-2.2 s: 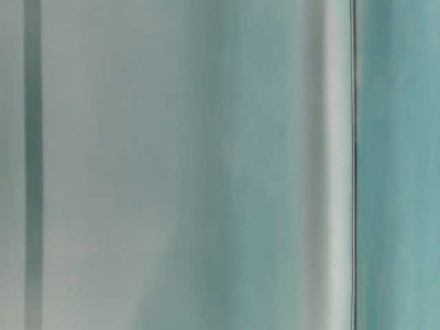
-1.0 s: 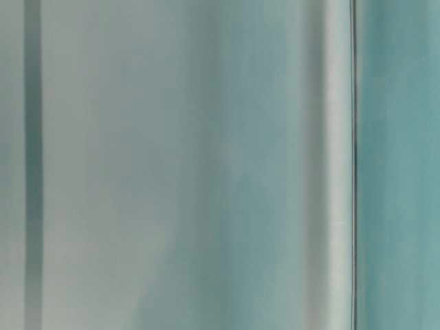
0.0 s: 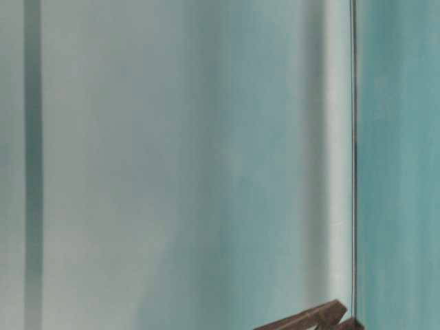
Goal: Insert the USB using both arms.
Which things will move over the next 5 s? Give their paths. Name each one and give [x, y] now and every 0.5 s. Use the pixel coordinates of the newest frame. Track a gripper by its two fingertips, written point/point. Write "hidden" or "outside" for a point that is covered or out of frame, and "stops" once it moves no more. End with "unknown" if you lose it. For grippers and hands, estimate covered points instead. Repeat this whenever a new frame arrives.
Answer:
right gripper (lower): [342, 305]/[360, 323] [371, 298]/[393, 314] [386, 298]/[409, 314] [388, 300]/[411, 316] [389, 301]/[412, 317] [389, 300]/[412, 317] [393, 303]/[417, 319] [405, 308]/[430, 325] [436, 296]/[439, 317] outside outside

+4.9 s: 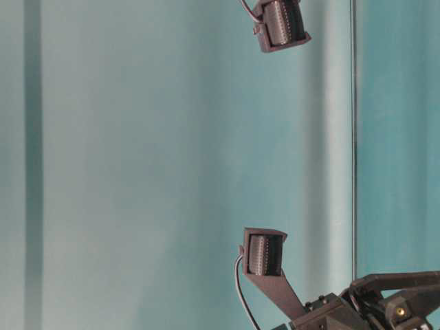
black cable with metal USB plug: hidden hidden hidden hidden hidden hidden hidden [288, 4] [249, 5] [226, 20] [228, 34]
black cable with USB socket: hidden hidden hidden hidden hidden hidden hidden [287, 293] [251, 267] [246, 237] [266, 211]
left gripper (upper): outside outside outside outside outside outside outside outside [219, 3]/[245, 0] [213, 24]/[241, 18] [215, 45]/[245, 36]
right gripper (lower): outside outside outside outside outside outside outside [274, 304]/[306, 305] [228, 265]/[271, 267] [215, 215]/[261, 218] [225, 167]/[269, 167]

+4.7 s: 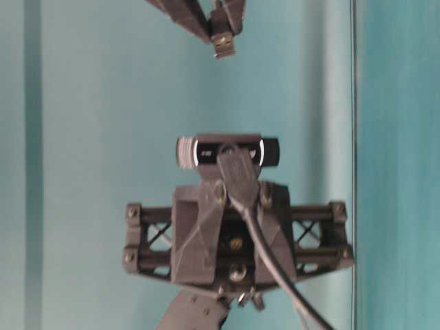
black cable with metal USB plug: [221, 32] [234, 37] [230, 49] [233, 56] [237, 60] [240, 64] [241, 64] [242, 57] [242, 51] [247, 52] [250, 52]
black cable with USB socket: [255, 222] [275, 201] [279, 195] [278, 194] [280, 192] [284, 188] [285, 189] [289, 182] [294, 176] [299, 178] [301, 177]
left gripper (upper): [208, 41]/[238, 33] [221, 48]/[251, 39] [217, 62]/[247, 53] [221, 70]/[251, 61] [225, 77]/[255, 68] [228, 83]/[259, 75] [230, 83]/[261, 75] [232, 80]/[262, 70] [235, 76]/[263, 66] [240, 79]/[268, 68] [242, 79]/[270, 67]
right gripper (lower): [220, 188]/[266, 190] [230, 148]/[272, 146] [233, 139]/[276, 138] [232, 136]/[275, 136] [233, 135]/[277, 134] [236, 128]/[280, 127] [238, 127]/[281, 126] [239, 113]/[280, 112] [239, 98]/[279, 99] [244, 99]/[284, 100] [247, 97]/[286, 98]

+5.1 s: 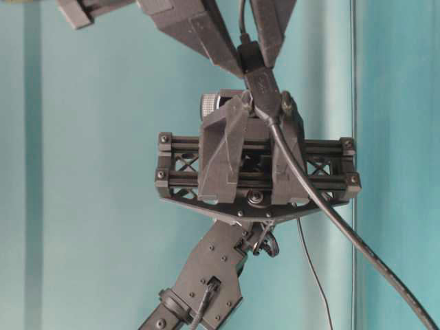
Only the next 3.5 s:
black cable with metal USB plug: [250, 52] [263, 43] [255, 63] [331, 69] [415, 65] hidden hidden hidden
black cable with USB socket: [301, 177] [303, 174] [294, 196] [358, 172] [430, 127] hidden hidden hidden
left gripper (upper): [243, 78]/[271, 67] [219, 78]/[283, 60] [211, 40]/[282, 25] [180, 12]/[246, 3] outside outside outside outside
right gripper (lower): [247, 97]/[286, 98] [255, 91]/[293, 92] [247, 116]/[283, 118] [334, 127]/[356, 134] [430, 126]/[439, 140] outside outside outside

